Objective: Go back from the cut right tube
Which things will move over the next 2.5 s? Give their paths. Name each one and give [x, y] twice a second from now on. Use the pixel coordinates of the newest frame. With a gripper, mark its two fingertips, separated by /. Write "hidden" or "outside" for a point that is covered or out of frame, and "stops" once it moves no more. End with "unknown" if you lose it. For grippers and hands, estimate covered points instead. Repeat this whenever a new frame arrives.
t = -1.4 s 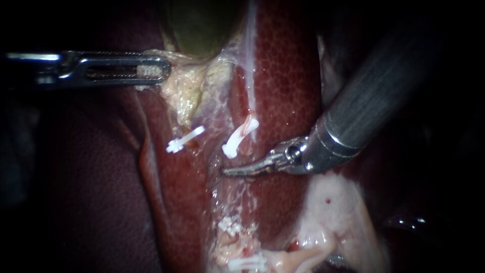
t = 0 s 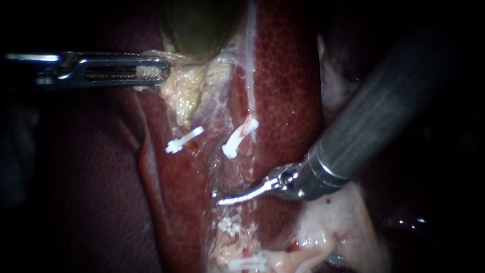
yellowish tissue tube with white clip: [182, 97] [182, 97] [182, 97] [190, 102] [204, 109] [215, 115]
left gripper: [170, 64]/[169, 75] [169, 65]/[169, 76] [169, 65]/[169, 76] [180, 74]/[180, 84] [197, 88]/[197, 98] [210, 99]/[210, 109]
right gripper: [215, 194]/[217, 203] [244, 180]/[253, 204] [270, 160]/[280, 193] [279, 149]/[289, 184] [280, 147]/[290, 182] [280, 145]/[290, 180]

